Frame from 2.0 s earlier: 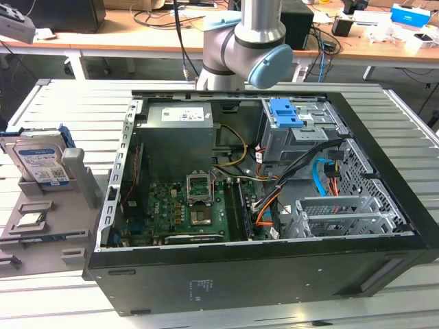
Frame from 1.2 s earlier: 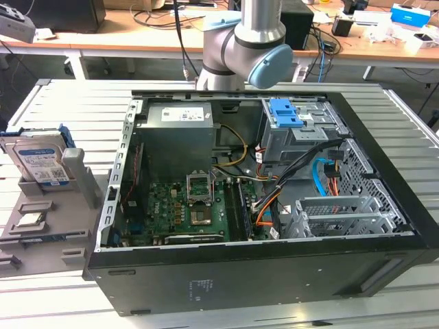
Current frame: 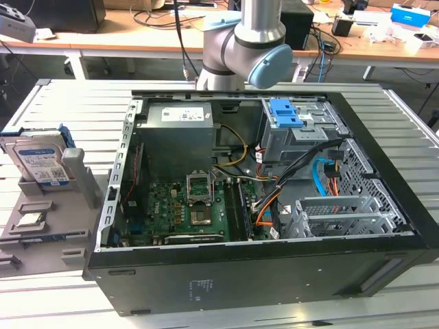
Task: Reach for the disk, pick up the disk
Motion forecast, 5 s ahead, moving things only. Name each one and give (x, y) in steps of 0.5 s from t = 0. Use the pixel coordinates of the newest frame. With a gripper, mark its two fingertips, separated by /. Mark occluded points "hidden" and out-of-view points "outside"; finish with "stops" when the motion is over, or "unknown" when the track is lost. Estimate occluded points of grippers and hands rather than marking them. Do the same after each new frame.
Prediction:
black two-finger gripper: (0, 142)/(6, 123) (0, 140)/(8, 120) (1, 140)/(11, 119) (3, 141)/(14, 120) (4, 142)/(17, 121) (6, 143)/(19, 122) (9, 146)/(22, 124) (11, 149)/(24, 127) (14, 152)/(27, 131) (17, 155)/(29, 134) (20, 158)/(31, 137)

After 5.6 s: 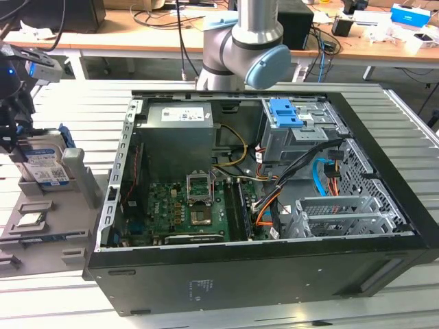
hard disk in blue caddy: (43, 158) (43, 158) (43, 158) (43, 158) (43, 158) (43, 157) (43, 157) (43, 157) (43, 155) (41, 151) (40, 148)
black two-finger gripper: (23, 162)/(34, 140) (21, 161)/(32, 139) (20, 159)/(31, 138) (20, 158)/(31, 138) (21, 157)/(30, 140) (22, 156)/(29, 142) (23, 155)/(28, 143) (23, 155)/(28, 143) (22, 154)/(28, 142) (20, 149)/(25, 136) (18, 146)/(23, 132)

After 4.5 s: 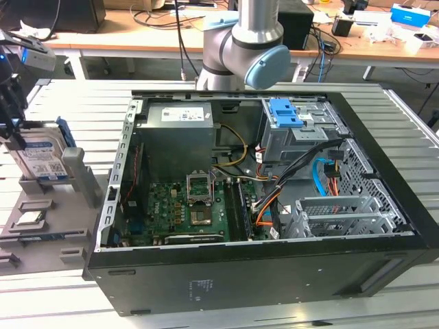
hard disk in blue caddy: (41, 151) (40, 148) (39, 145) (38, 142) (36, 138) (35, 133) (33, 129) (32, 125) (29, 118) (27, 111) (25, 106)
black two-finger gripper: (20, 149)/(25, 136) (18, 146)/(23, 132) (16, 142)/(22, 129) (14, 138)/(20, 125) (11, 133)/(17, 120) (8, 128)/(15, 115) (6, 123)/(12, 110) (3, 118)/(9, 105) (2, 111)/(6, 97) (0, 102)/(2, 89) (0, 97)/(1, 84)

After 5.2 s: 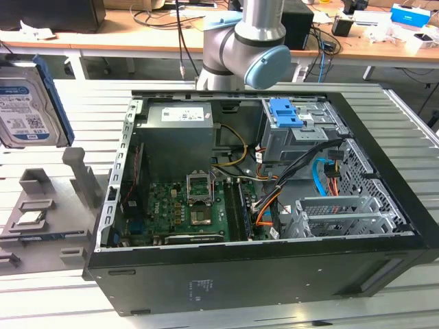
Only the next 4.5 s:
hard disk in blue caddy: (24, 104) (22, 98) (20, 91) (17, 84) (15, 77) (13, 70) (10, 63) (8, 57) (6, 50) (5, 47)
black two-finger gripper: (0, 95)/(0, 82) (0, 87)/(0, 74) (0, 83)/(0, 70) outside outside outside outside outside outside outside

